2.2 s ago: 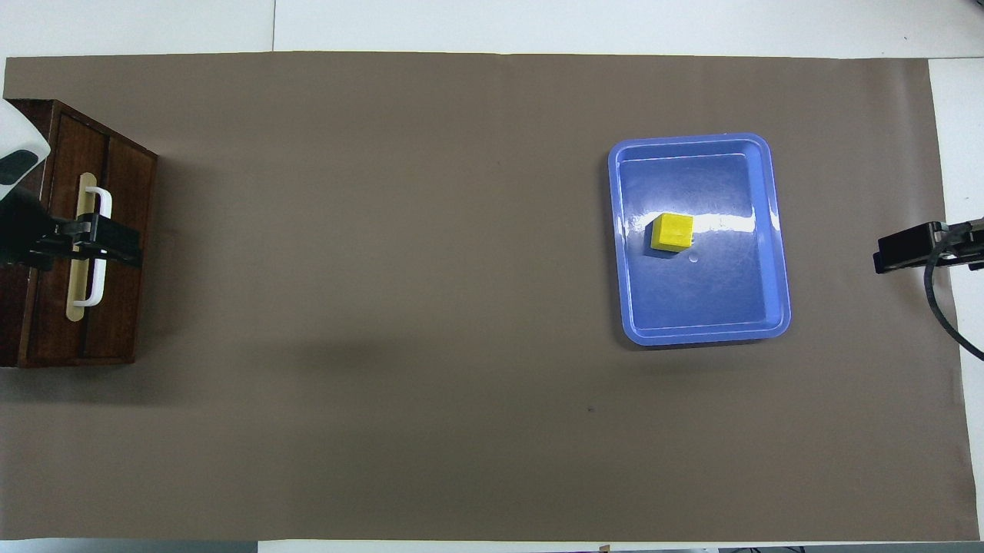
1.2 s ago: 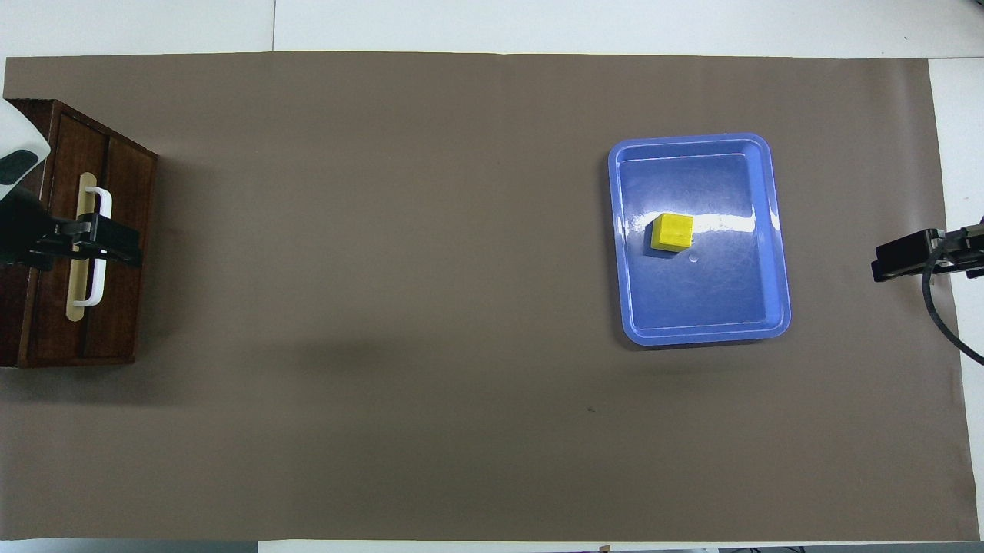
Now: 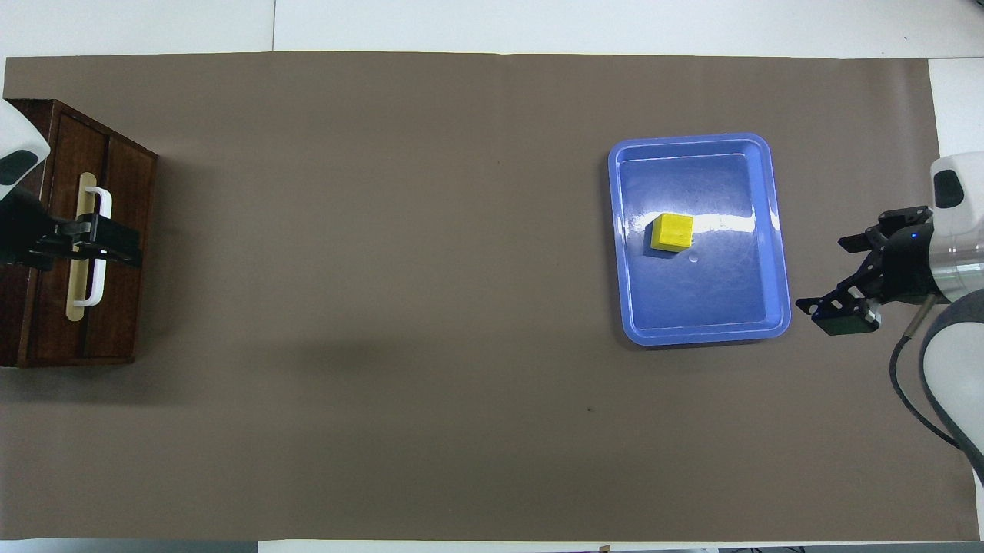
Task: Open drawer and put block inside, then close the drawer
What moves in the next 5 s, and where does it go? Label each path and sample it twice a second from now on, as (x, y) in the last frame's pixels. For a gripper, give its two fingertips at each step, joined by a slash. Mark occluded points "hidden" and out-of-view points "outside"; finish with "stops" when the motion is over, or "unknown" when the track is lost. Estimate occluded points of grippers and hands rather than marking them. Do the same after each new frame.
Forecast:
yellow block: (672, 232) (672, 232) (672, 232) (672, 232) (672, 233) (672, 233) (672, 233) (672, 234) (672, 237) (669, 237) (632, 216)
robot's right gripper: (842, 247)/(803, 303) (760, 231)/(749, 291) (719, 221)/(716, 278) (698, 208)/(697, 262) (686, 211)/(686, 266) (685, 217)/(686, 271) (688, 212)/(689, 266) (676, 211)/(676, 265) (675, 223)/(673, 257) (674, 224)/(672, 255) (651, 198)/(650, 231)

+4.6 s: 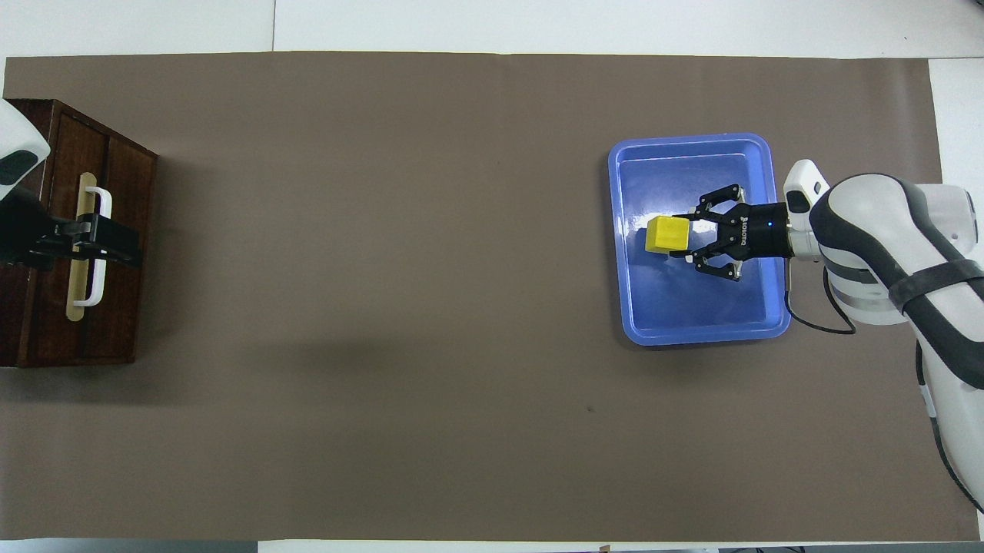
yellow block: (667, 233) (617, 209) (472, 206) (401, 225) (369, 235) (375, 234) (408, 230) (411, 230) (419, 228) stops
wooden drawer with white handle: (71, 240) (71, 240) (71, 240) (71, 240) (71, 240) (76, 240) (106, 240) (124, 241) stops
robot's left gripper: (131, 256)/(48, 259) (131, 257)/(48, 260) (132, 260)/(48, 264) (150, 242)/(69, 242) (164, 228)/(90, 221) (169, 224)/(100, 219) (261, 213)/(196, 215) (298, 215)/(236, 221) (289, 201)/(224, 214) (289, 166)/(241, 213) (303, 147)/(300, 215)
robot's right gripper: (672, 220)/(670, 251) (619, 192)/(618, 226) (484, 189)/(479, 227) (413, 210)/(405, 249) (385, 219)/(375, 258) (385, 219)/(375, 258) (421, 213)/(415, 251) (423, 213)/(418, 251) (432, 211)/(428, 249) stops

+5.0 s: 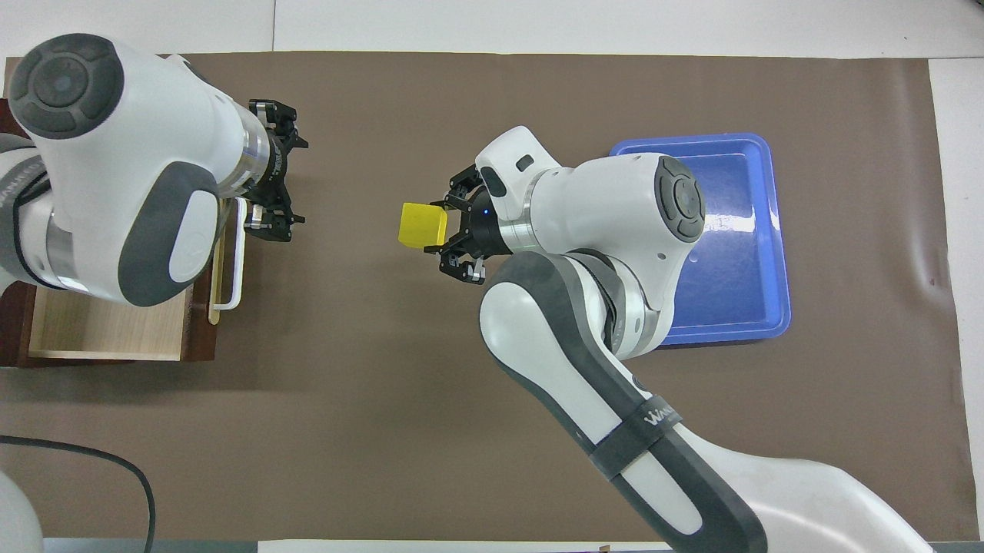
yellow block: (423, 226) (423, 222) (421, 221) (420, 226) (337, 204) (161, 191) (123, 225) (154, 254) (159, 260) hidden hidden
robot's left gripper: (299, 146)/(296, 214) (398, 189)/(396, 256) (405, 200)/(404, 254) (405, 206)/(404, 245) (367, 199)/(367, 238) (131, 162)/(133, 205) (127, 209)/(125, 248) (147, 240)/(147, 276) (115, 198)/(118, 264) (237, 180)/(239, 246) (241, 197)/(238, 258)
robot's right gripper: (434, 208)/(430, 246) (433, 205)/(428, 244) (428, 202)/(423, 241) (427, 207)/(423, 246) (427, 191)/(413, 258) (465, 175)/(449, 241) (601, 143)/(584, 206) (701, 147)/(670, 198) (808, 170)/(758, 206) (921, 262)/(844, 270) (926, 281)/(846, 278)

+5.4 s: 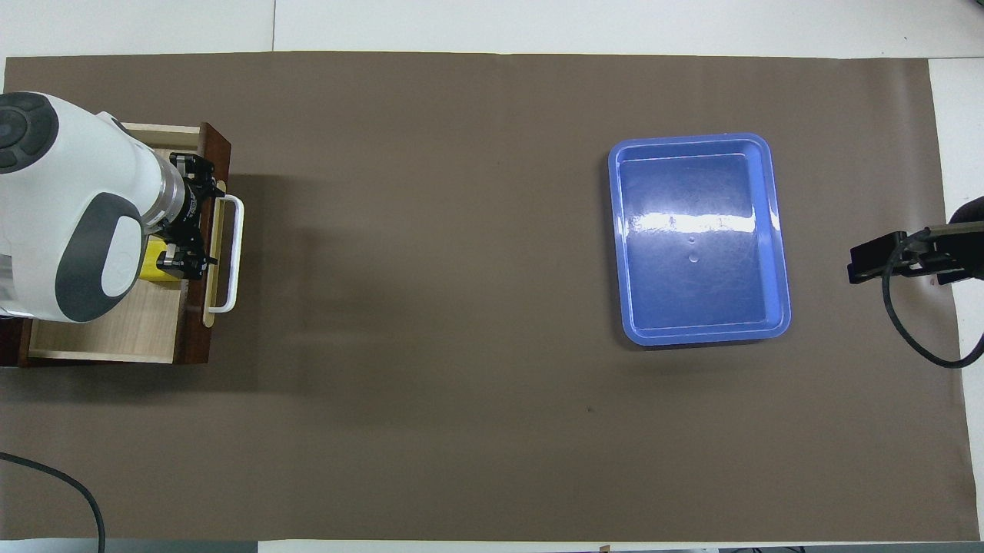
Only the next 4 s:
yellow block: (157, 260) (119, 256) hidden hidden hidden hidden hidden hidden hidden
wooden drawer with white handle: (128, 243) (108, 241) (78, 240) stops
robot's left gripper: (215, 194)/(208, 255) (181, 190)/(174, 252) (74, 190)/(70, 253) (61, 181)/(53, 246) (96, 213)/(35, 266) (115, 237)/(37, 269) (131, 244)/(50, 266) (127, 243)/(44, 259) (110, 243)/(27, 255)

